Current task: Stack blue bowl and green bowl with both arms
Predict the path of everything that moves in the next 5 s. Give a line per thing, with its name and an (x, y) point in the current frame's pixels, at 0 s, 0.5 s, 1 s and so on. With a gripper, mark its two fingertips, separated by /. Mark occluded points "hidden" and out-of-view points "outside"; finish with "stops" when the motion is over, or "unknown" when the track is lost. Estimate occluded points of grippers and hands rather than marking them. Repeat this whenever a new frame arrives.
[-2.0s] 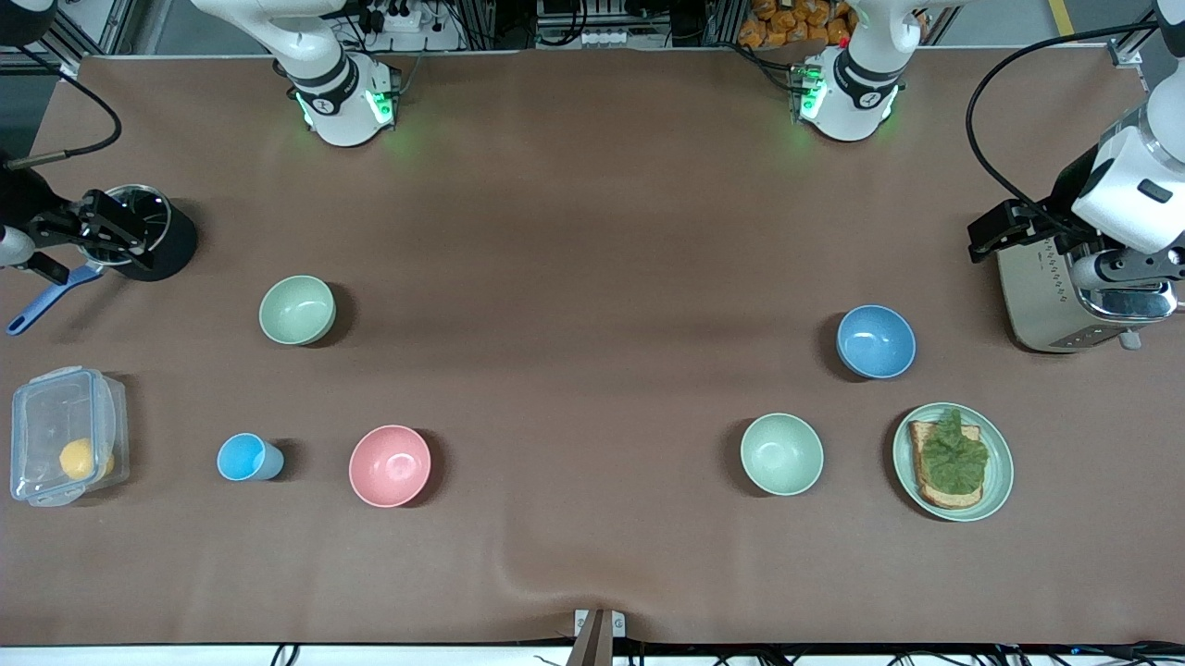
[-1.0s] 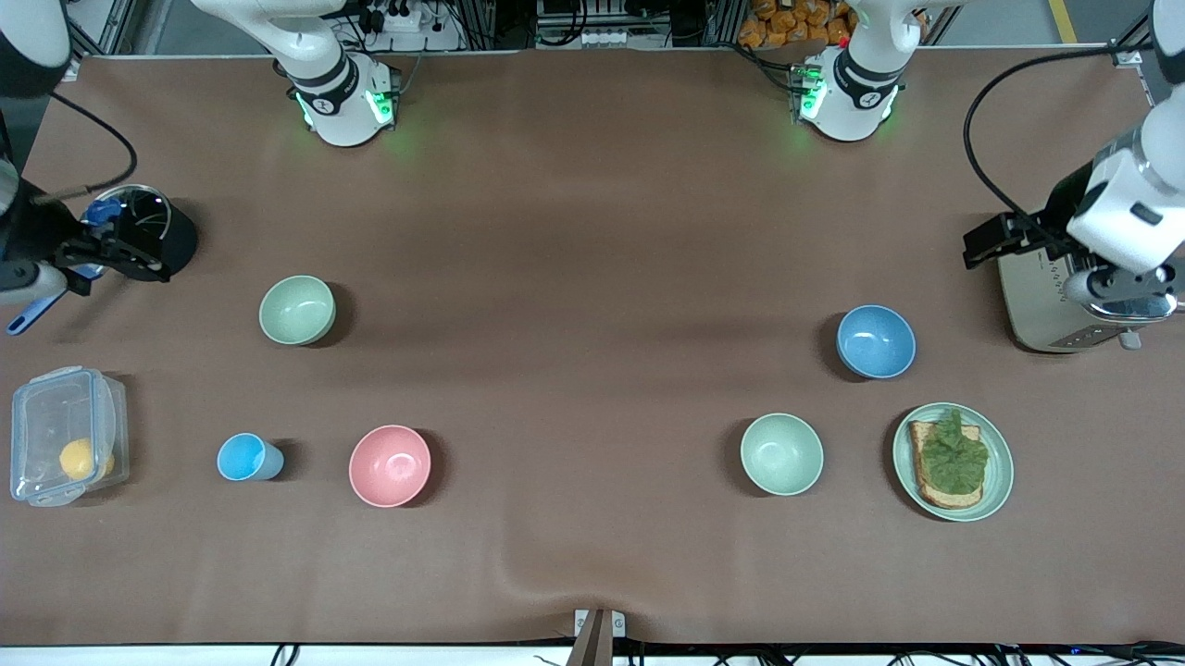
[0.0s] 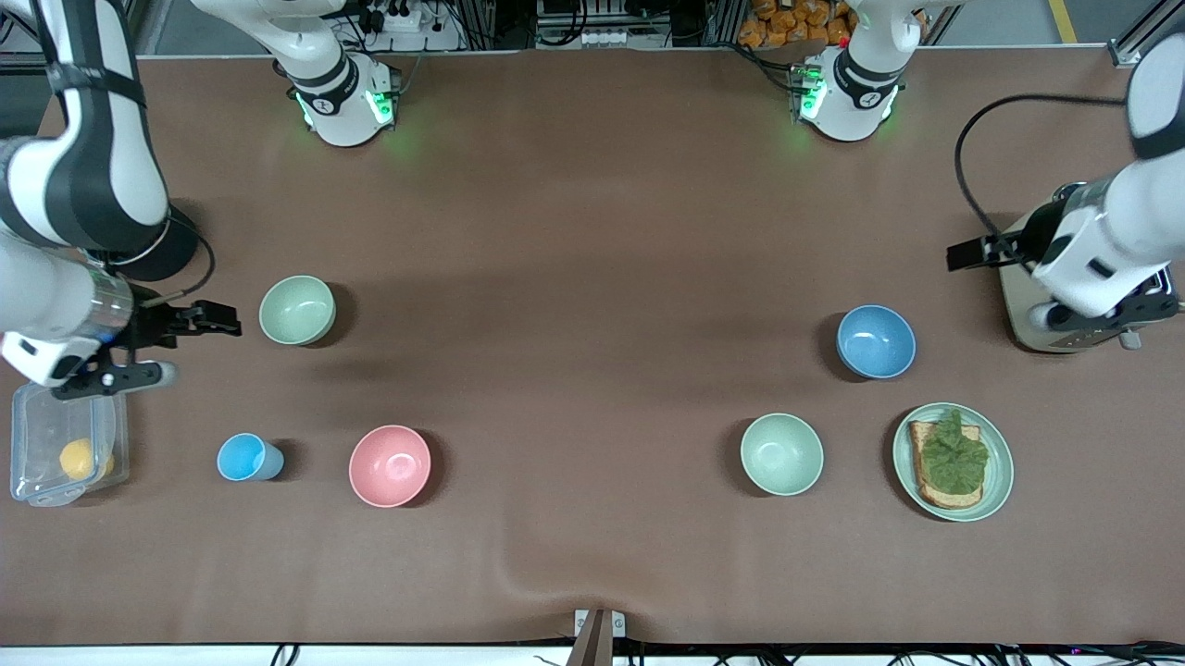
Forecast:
green bowl: (296, 311) (296, 311) (296, 311) (296, 311) (299, 309) (301, 308) (309, 309) (346, 315) (426, 316) (499, 308) (553, 300)
blue bowl: (876, 342) (876, 342) (876, 342) (876, 342) (876, 338) (876, 335) (876, 339) (877, 348) (874, 353) (865, 354) (854, 354)
robot's left gripper: (951, 265)/(1020, 255) (924, 324)/(983, 313) (893, 327)/(942, 317) (886, 329)/(932, 317) (891, 331)/(931, 320) (898, 327)/(913, 323) (904, 327)/(906, 326) (910, 339)/(912, 339) (907, 346)/(909, 346) (904, 346)/(907, 346) (895, 348)/(898, 347)
robot's right gripper: (176, 341)/(236, 330) (217, 336)/(270, 326) (223, 329)/(270, 315) (235, 326)/(277, 313) (247, 321)/(279, 312) (267, 318)/(273, 316) (282, 317)/(285, 316) (311, 319)/(313, 319) (397, 307)/(399, 308) (479, 293)/(481, 294) (557, 277)/(559, 279)

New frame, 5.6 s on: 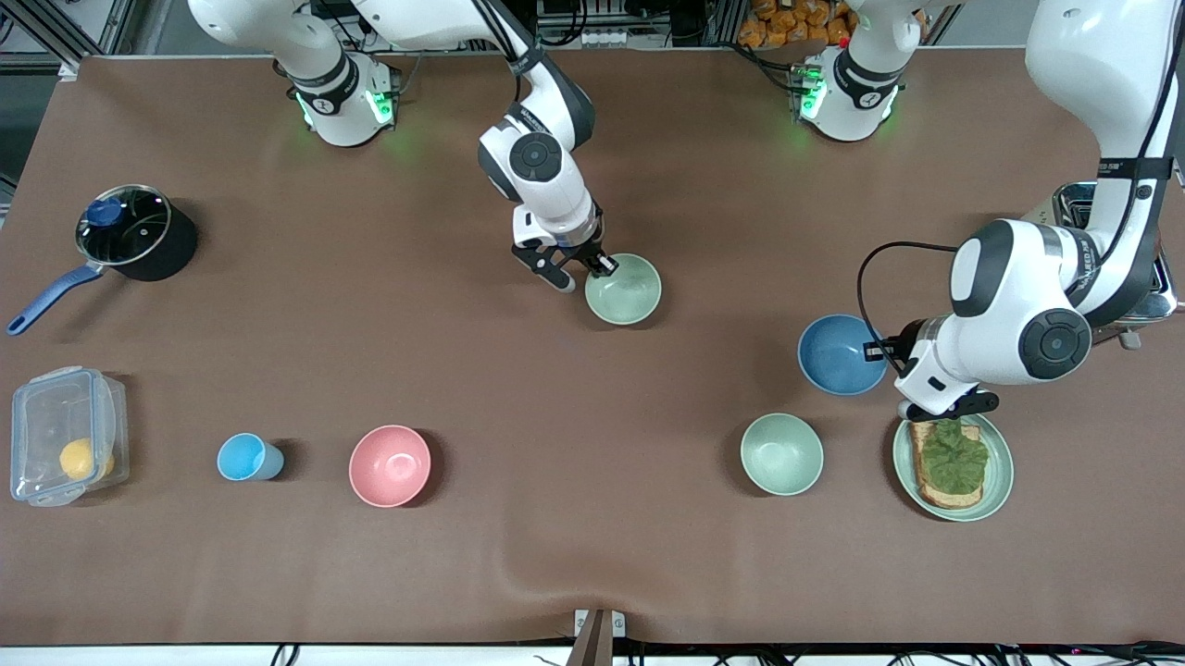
blue bowl: (841, 355) (821, 350) (802, 344) (772, 333) (743, 322) (714, 311) (701, 307) (673, 298) (643, 287) (629, 282) (626, 281)
robot's left gripper: (877, 348)/(880, 347) (861, 343)/(864, 342) (836, 334)/(839, 333) (788, 317)/(790, 316) (764, 306)/(767, 306) (749, 300)/(752, 299) (738, 297)/(741, 296) (706, 286)/(708, 285) (674, 274)/(677, 274) (659, 271)/(661, 270) (655, 271)/(657, 270)
robot's right gripper: (597, 272)/(599, 274) (599, 269)/(607, 275) (589, 260)/(621, 286) (572, 266)/(607, 298) (557, 271)/(592, 304) (551, 295)/(572, 337) (568, 296)/(580, 341) stops

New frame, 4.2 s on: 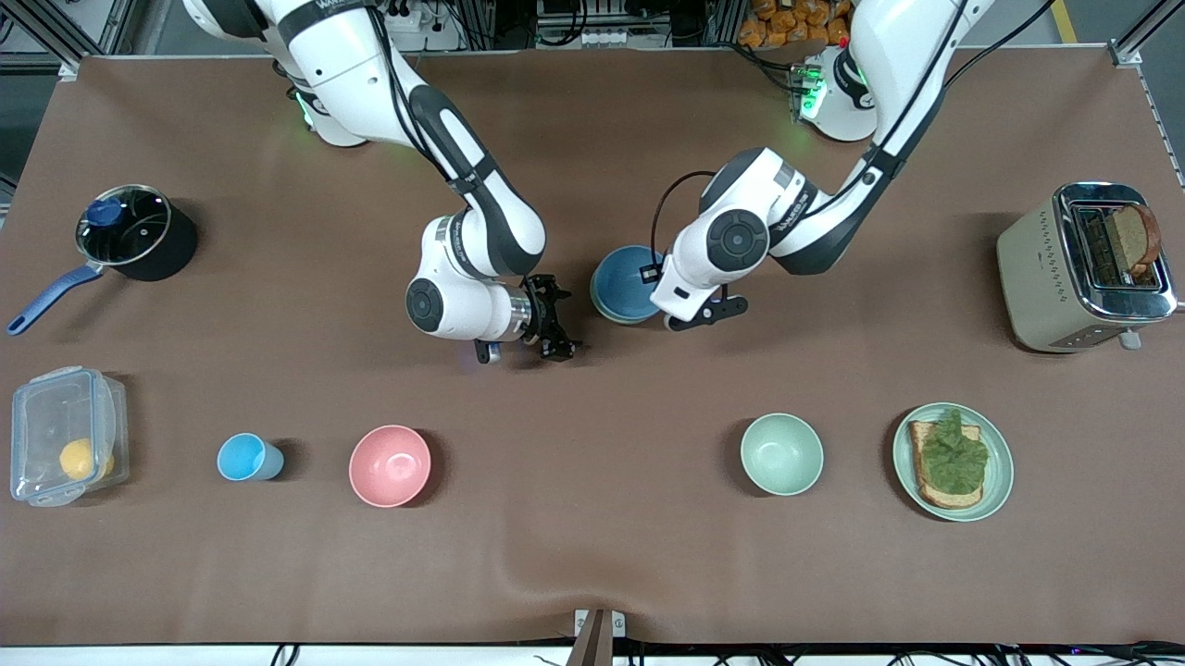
robot's left gripper: (665, 271)/(668, 271) (655, 271)/(658, 270) (654, 271)/(657, 271) (655, 271)/(657, 271) (656, 275)/(662, 273) (642, 288)/(681, 276) (714, 293)/(768, 272) (776, 278)/(834, 253) (874, 287)/(936, 262) (946, 281)/(1016, 264) (978, 273)/(1051, 261)
robot's right gripper: (568, 297)/(578, 342) (568, 297)/(578, 342) (568, 297)/(578, 342) (568, 297)/(578, 342) (568, 297)/(578, 342) (568, 297)/(578, 342) (553, 297)/(567, 342) (477, 288)/(499, 333) (421, 289)/(448, 332) (346, 291)/(382, 328) (214, 296)/(258, 321)

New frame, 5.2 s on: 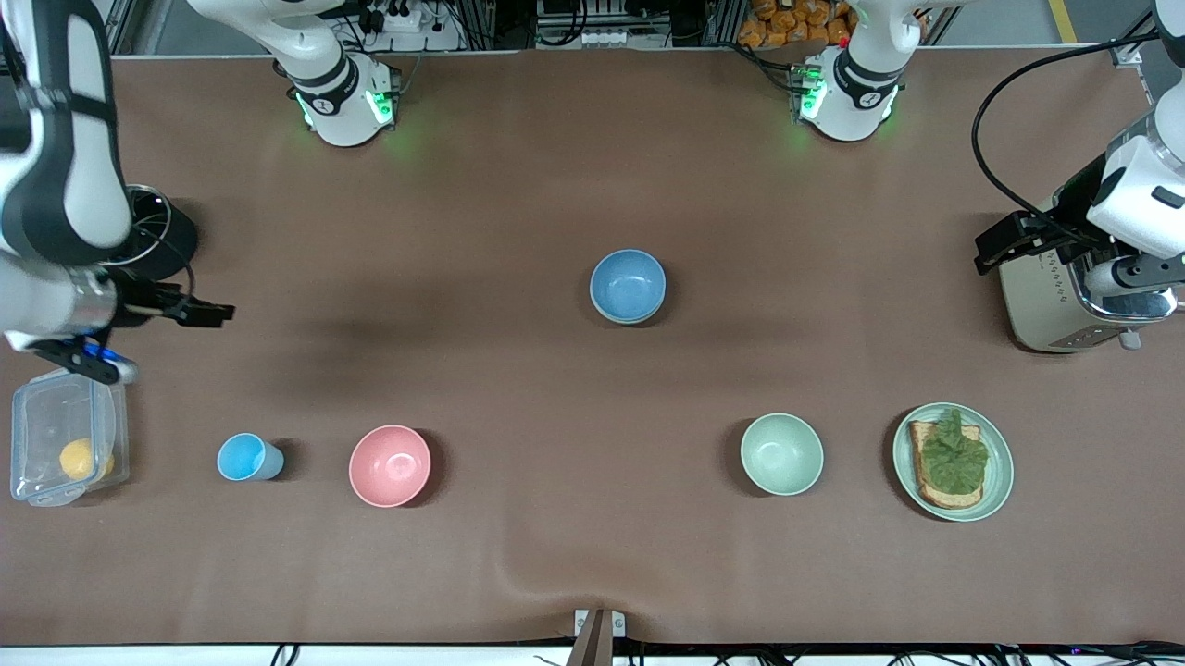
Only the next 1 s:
robot's right gripper: (182, 292)/(231, 312) (106, 275)/(169, 283) (101, 272)/(171, 275)

